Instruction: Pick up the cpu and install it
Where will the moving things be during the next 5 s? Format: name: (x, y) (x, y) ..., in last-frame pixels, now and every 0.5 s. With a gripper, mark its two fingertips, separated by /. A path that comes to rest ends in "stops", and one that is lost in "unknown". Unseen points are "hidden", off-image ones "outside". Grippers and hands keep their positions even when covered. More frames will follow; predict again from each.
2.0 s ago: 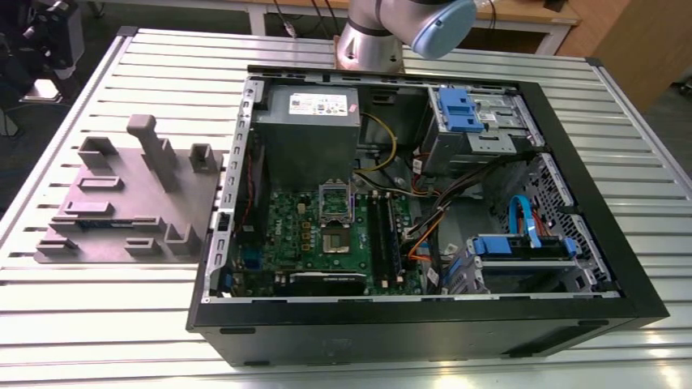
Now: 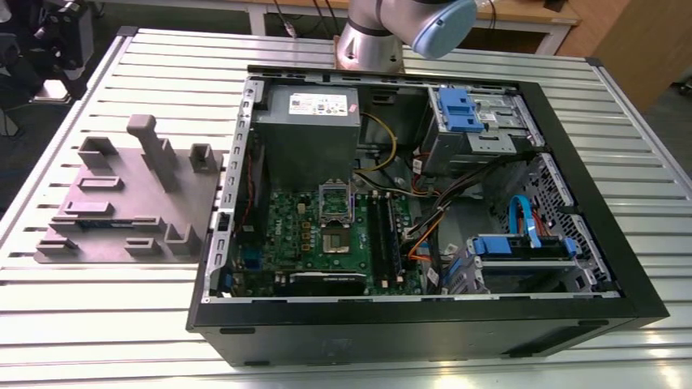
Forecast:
square silver CPU: (52, 91) (53, 91) (55, 91) (57, 91) (58, 91) (60, 91) (62, 91) stops

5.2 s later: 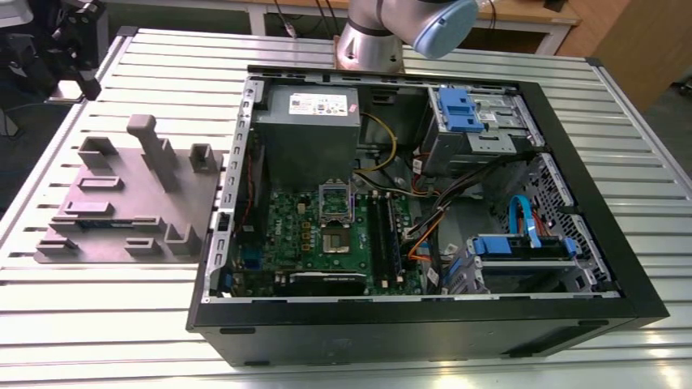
square silver CPU: (67, 92) (71, 92) (74, 92) (76, 92) (78, 92) (81, 92) (84, 92) (87, 92) stops
gripper: (94, 102)/(57, 100) (98, 102)/(62, 100) (101, 102)/(64, 100) (102, 102)/(66, 100) (104, 102)/(68, 100) (108, 102)/(72, 100) (110, 102)/(73, 101) stops

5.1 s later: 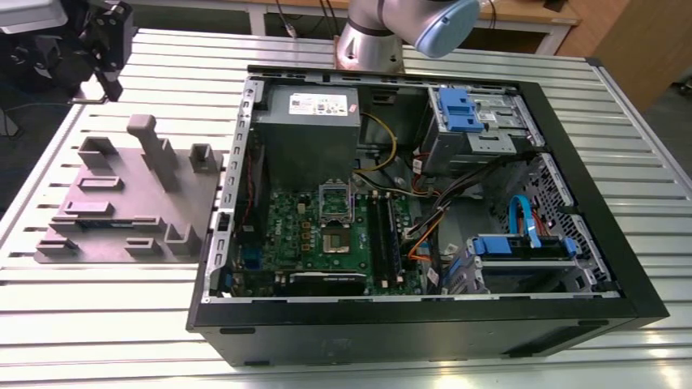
square silver CPU: (91, 92) (95, 93) (97, 93) (99, 93) (100, 93) (102, 93) (103, 93) (105, 93) stops
gripper: (115, 102)/(79, 101) (121, 103)/(85, 101) (122, 103)/(86, 101) (123, 103)/(87, 101) (125, 103)/(89, 101) (127, 103)/(90, 101) (128, 103)/(92, 101) (129, 103)/(93, 101) stops

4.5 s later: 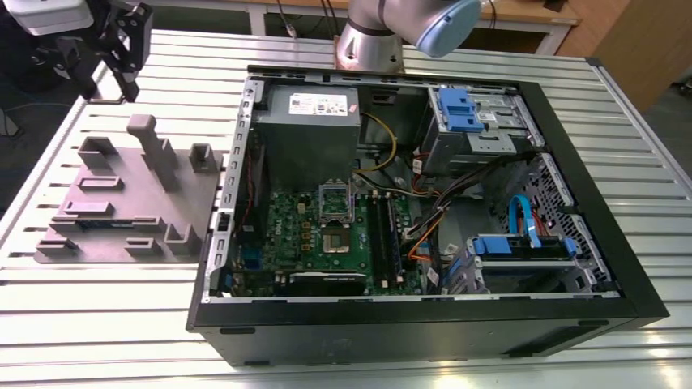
square silver CPU: (108, 93) (109, 93) (111, 93) (112, 93) (115, 93) (117, 94) (119, 94) (120, 94) stops
gripper: (132, 103)/(96, 101) (134, 103)/(98, 101) (135, 103)/(99, 101) (137, 103)/(101, 101) (139, 103)/(103, 101) (141, 103)/(105, 101) (143, 103)/(107, 101) (145, 103)/(109, 101) stops

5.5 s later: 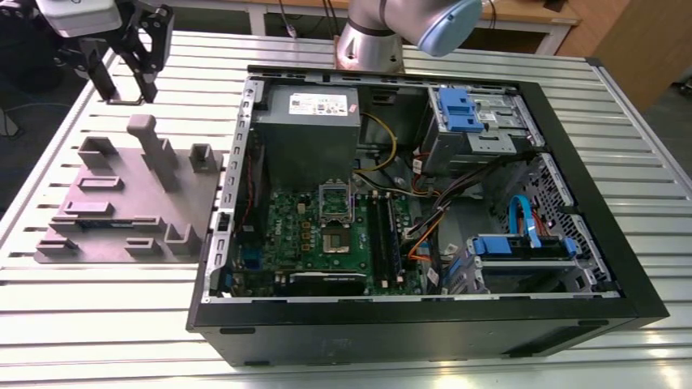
square silver CPU: (126, 94) (129, 94) (130, 94) (132, 94) (133, 94) (135, 94) (136, 94) (138, 94) stops
gripper: (151, 103)/(115, 102) (153, 103)/(117, 102) (155, 103)/(119, 102) (156, 103)/(120, 102) (158, 103)/(122, 102) (159, 104)/(124, 102) (160, 104)/(125, 102) (162, 104)/(126, 102) stops

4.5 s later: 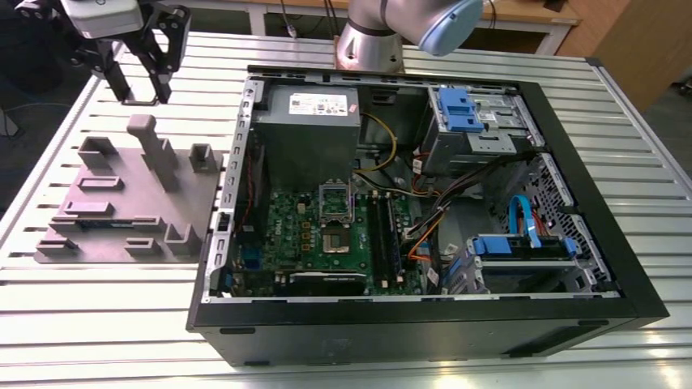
square silver CPU: (141, 94) (142, 94) (143, 94) (145, 94) (148, 95) (150, 95) (152, 95) (153, 95) stops
gripper: (165, 104)/(129, 102) (166, 104)/(130, 102) (168, 104)/(132, 102) (169, 104)/(134, 102) (172, 104)/(136, 102) (174, 104)/(138, 102) (175, 104)/(140, 102) (177, 104)/(141, 102) stops

